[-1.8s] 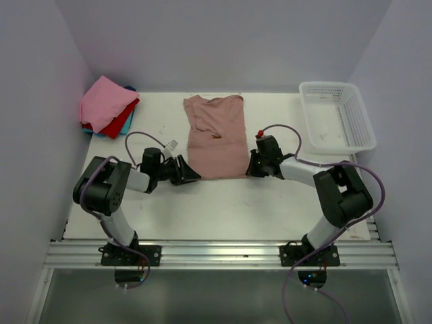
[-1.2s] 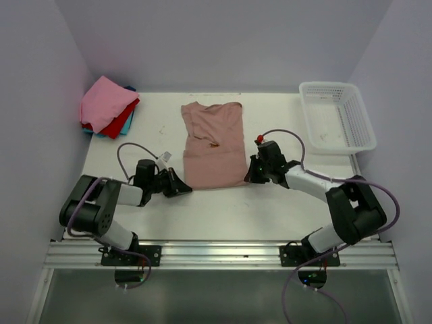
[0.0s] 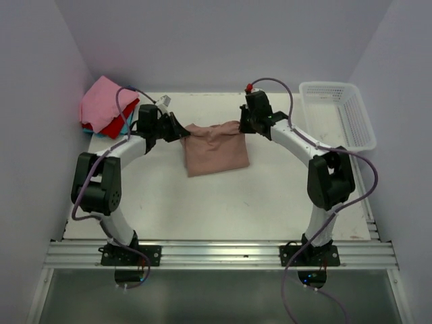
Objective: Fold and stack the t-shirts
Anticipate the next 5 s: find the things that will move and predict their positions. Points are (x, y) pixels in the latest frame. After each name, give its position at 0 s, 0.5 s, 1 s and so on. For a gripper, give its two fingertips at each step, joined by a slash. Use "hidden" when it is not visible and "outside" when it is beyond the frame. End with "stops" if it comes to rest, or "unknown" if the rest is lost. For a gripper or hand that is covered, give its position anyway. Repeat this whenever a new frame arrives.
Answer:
dusty pink t-shirt: (215, 148) (213, 134) (213, 134) (214, 135) (216, 136) (218, 138) (199, 122) (143, 90) (114, 95) (122, 113) (123, 115)
robot's left gripper: (189, 133)/(189, 133) (170, 117)/(183, 108) (169, 116)/(181, 109) (175, 141)/(187, 133) (190, 133)/(203, 127) (212, 139)/(213, 138) (207, 136)/(208, 135) (126, 66)/(126, 65) (110, 93)/(110, 92) (119, 117)/(119, 115) (90, 118)/(90, 98)
robot's right gripper: (241, 128)/(241, 128) (230, 112)/(245, 117) (233, 106)/(233, 106) (213, 140)/(213, 140) (216, 142)/(216, 142) (218, 143)/(218, 143) (217, 151)/(222, 152) (227, 155)/(233, 154) (230, 162)/(235, 161) (232, 165)/(237, 163) (231, 168)/(238, 166)

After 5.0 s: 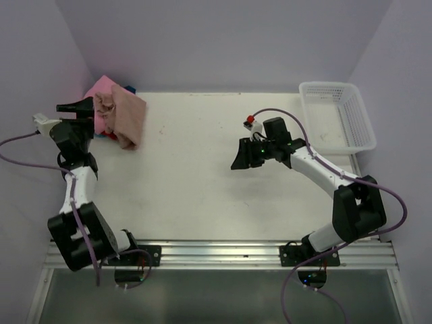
dusty pink t-shirt: (124, 115) (128, 121) (128, 122) (128, 122) (128, 122) (128, 122) (128, 122) (128, 122) (129, 123) (130, 125) (140, 130)
robot's left gripper: (90, 118)/(90, 98) (88, 130)/(90, 109) (113, 130)/(119, 113) (154, 133)/(166, 129) (186, 162)/(194, 169) (190, 165)/(197, 171) (187, 161)/(197, 165) (156, 134)/(176, 130) (112, 119)/(133, 110) (106, 122)/(126, 114) (125, 132)/(144, 124)
robot's right gripper: (231, 168)/(238, 166) (232, 171)/(239, 170) (230, 170)/(237, 169) (225, 174)/(238, 171) (229, 176)/(241, 170) (229, 178)/(243, 174) (228, 178)/(242, 174) (228, 178)/(242, 174) (226, 180)/(240, 176) stops

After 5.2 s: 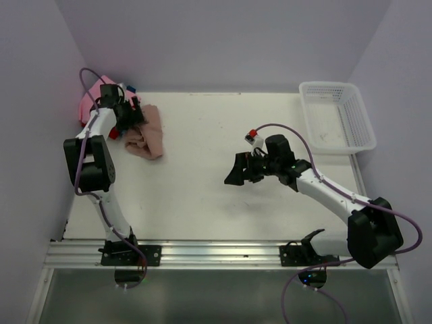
dusty pink t-shirt: (144, 132) (149, 134) (149, 128) (108, 87) (89, 87) (109, 100) (151, 115) (173, 144) (179, 144) (191, 140) (193, 139)
robot's left gripper: (130, 127)/(146, 121) (147, 131)/(150, 130) (148, 113)/(148, 112) (107, 65)/(107, 64) (74, 89)/(74, 89) (93, 94)/(93, 94) (189, 94)/(189, 94) (170, 135)/(170, 135) (177, 127)/(179, 125) (182, 128)/(197, 125) (158, 150)/(177, 144)
robot's right gripper: (225, 181)/(239, 177) (226, 181)/(240, 177) (227, 183)/(241, 179) (228, 184)/(242, 180) (229, 185)/(243, 181) (229, 185)/(244, 181) (230, 186)/(244, 182) (229, 186)/(244, 182) (229, 184)/(244, 181) (213, 159)/(228, 157) (200, 141)/(201, 141)

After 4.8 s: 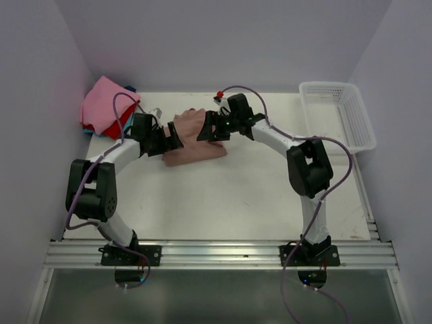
dusty pink t-shirt: (193, 139) (193, 139) (193, 138) (198, 137) (196, 127) (152, 88) (103, 59) (116, 103) stops
robot's left gripper: (164, 151)/(182, 145) (153, 157)/(172, 150) (161, 149)/(178, 142) (193, 137)/(202, 134) (200, 137)/(201, 136) (148, 86)/(149, 85) (100, 66)/(100, 65) (115, 109)/(115, 107) (104, 118)/(102, 99) (119, 120)/(125, 106) (171, 145)/(181, 152)
robot's right gripper: (198, 140)/(208, 140) (202, 143)/(203, 143) (203, 140)/(203, 140) (204, 140)/(204, 140) (204, 142)/(216, 143) (226, 142)/(242, 137) (235, 164)/(253, 159) (239, 166)/(257, 160) (240, 173)/(257, 168) (237, 174)/(254, 168) (241, 175)/(257, 170)

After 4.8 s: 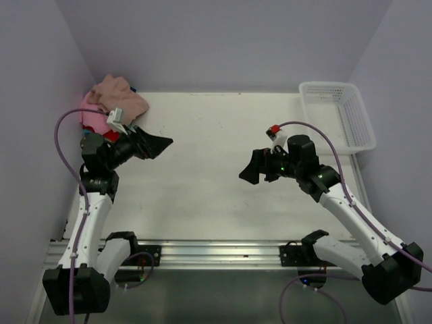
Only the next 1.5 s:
robot's left gripper: (159, 138)/(171, 139) (191, 170)/(199, 180) (201, 176)/(209, 186) (208, 177)/(215, 186)

